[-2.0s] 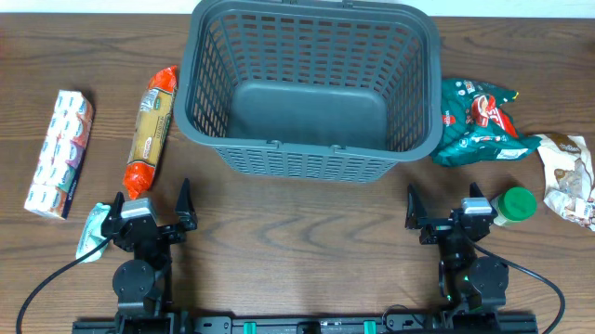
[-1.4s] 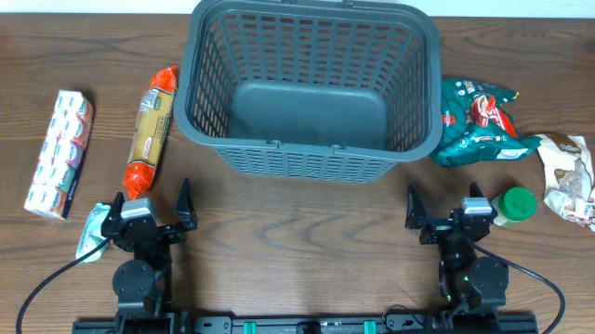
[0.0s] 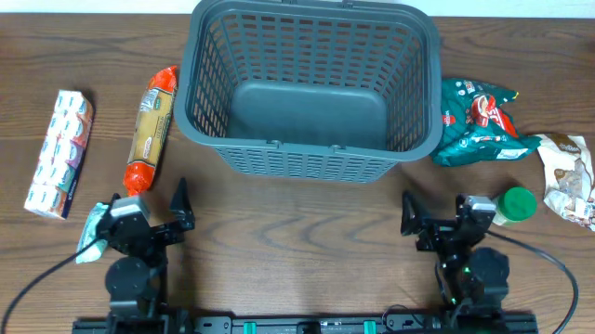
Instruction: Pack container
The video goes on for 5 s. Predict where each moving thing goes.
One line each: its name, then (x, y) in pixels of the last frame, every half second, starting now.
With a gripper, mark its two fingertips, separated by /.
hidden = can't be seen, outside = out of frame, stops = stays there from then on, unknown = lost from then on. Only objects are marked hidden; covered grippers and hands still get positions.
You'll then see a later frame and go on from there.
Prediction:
left gripper: (115, 194)/(183, 179) (143, 176)/(192, 168) (171, 158)/(202, 157) (181, 153)/(204, 155) stops
right gripper: (405, 192)/(461, 194) (432, 187)/(467, 177) (458, 183)/(472, 161) (458, 190)/(464, 169) (421, 195)/(428, 184) (384, 190)/(392, 179) (370, 176)/(378, 164) (369, 186)/(377, 172) (431, 173)/(443, 142) (489, 121)/(501, 89) (480, 109)/(487, 79)

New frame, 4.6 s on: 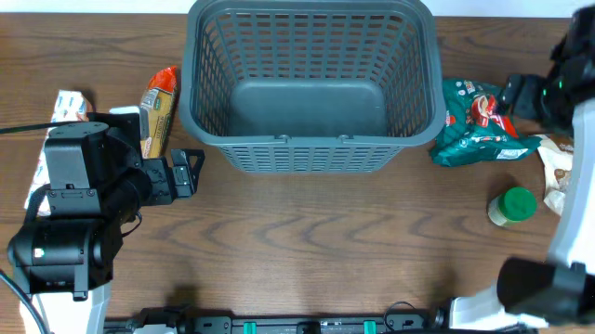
dark green coffee bag: (480, 123) (480, 123) (478, 122) (476, 121) (484, 109) (494, 59) (395, 36) (313, 75) (313, 105) stops
right gripper: (499, 109)/(511, 78) (475, 109)/(481, 79) (466, 110)/(471, 83) (463, 112)/(467, 88) (477, 101)/(480, 80) (500, 66)/(505, 44) (414, 53)/(409, 31) (321, 80)/(310, 59) (319, 103)/(305, 84) (346, 77)/(339, 60) (522, 71)/(539, 42)

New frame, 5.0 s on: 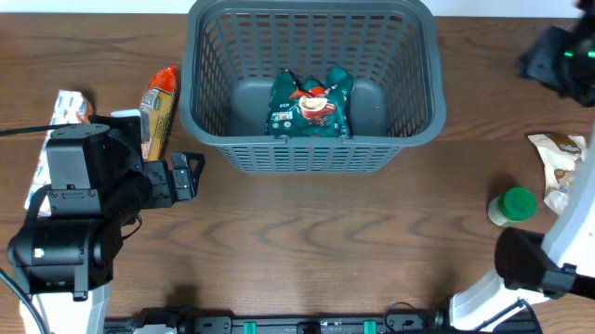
jar with green lid: (512, 206) (512, 206) (512, 206) (512, 206) (512, 206) (510, 205) (507, 204) (508, 202) (510, 198) (506, 135) (485, 43)
left gripper: (179, 154)/(203, 156) (158, 146)/(179, 149) (136, 138)/(155, 141) (130, 135)/(149, 139) stops
right gripper: (522, 71)/(539, 42) (511, 119)/(535, 116) (500, 168)/(531, 190) (489, 184)/(526, 217) (480, 188)/(524, 226) (477, 191)/(519, 228) (480, 195)/(513, 225) (481, 194)/(514, 224) (485, 192)/(516, 221) (480, 139)/(510, 161) (457, 64)/(486, 74)

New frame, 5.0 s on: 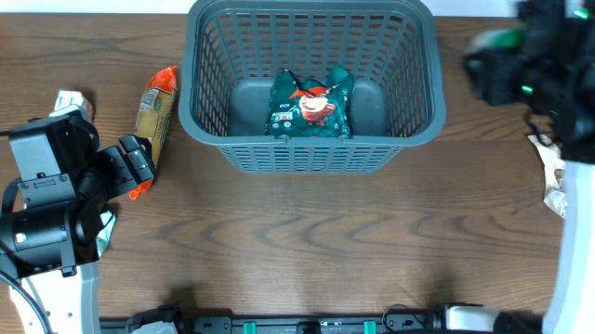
jar with green lid: (497, 43) (367, 53) (358, 65) hidden (370, 108) stops
right gripper: (469, 63)/(497, 74) (352, 74)/(377, 83) (344, 92)/(366, 102) (345, 104)/(370, 113) (346, 104)/(374, 112) (352, 93)/(381, 100) (440, 98)/(460, 105) (557, 110)/(566, 117) (575, 133)/(587, 142) (557, 159)/(577, 172) (544, 172)/(565, 184)

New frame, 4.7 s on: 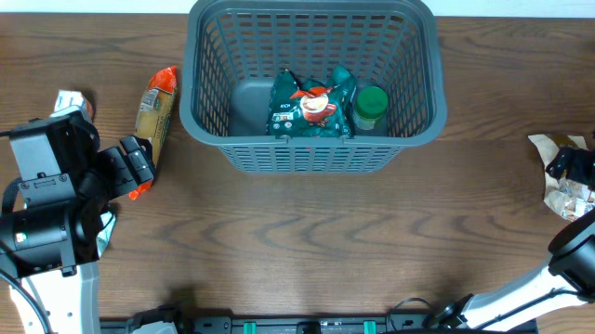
cream and brown pouch: (568, 178) (561, 173) (543, 161) (536, 90) (508, 49) (443, 73) (377, 98) (333, 109) (318, 100) stops
left gripper: (130, 137)/(150, 141) (130, 137)/(150, 141) (130, 137)/(150, 141) (131, 139)/(150, 143) (131, 140)/(151, 145) (131, 140)/(151, 145) (131, 140)/(151, 145) (128, 128)/(145, 136) (119, 97)/(133, 115) (137, 91)/(146, 116) (149, 103)/(165, 121)
right gripper: (549, 172)/(573, 186) (541, 172)/(559, 182) (527, 163)/(544, 172) (526, 96)/(536, 88) (501, 59)/(507, 40) (436, 85)/(445, 76) (372, 111)/(383, 111) (372, 102)/(382, 100) (470, 40)/(473, 19) (487, 65)/(497, 34) (485, 91)/(499, 58)

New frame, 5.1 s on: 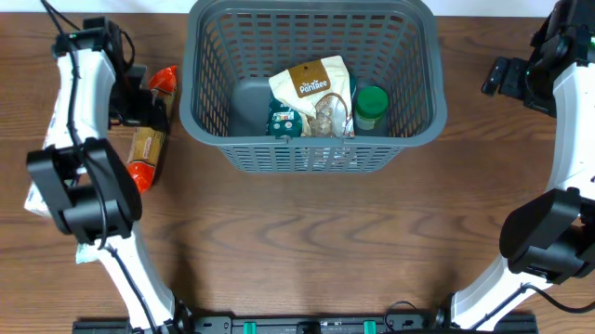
cream and brown pouch: (315, 98) (315, 98) (315, 98) (315, 98) (315, 98) (315, 98) (315, 98) (315, 98) (289, 113) (263, 127) (246, 139)
orange spaghetti packet: (152, 131) (152, 131) (152, 131) (152, 130) (138, 110) (93, 58) (253, 43) (307, 45) (303, 63) (299, 81) (298, 84)
left gripper: (149, 109)/(168, 122) (141, 121)/(175, 130) (137, 124)/(179, 135) (140, 129)/(170, 134) (128, 112)/(151, 112) (82, 63)/(107, 56) (240, 33)/(258, 59) (299, 37)/(311, 67) (299, 24)/(315, 52) (299, 10)/(319, 38) (168, 42)/(170, 74)

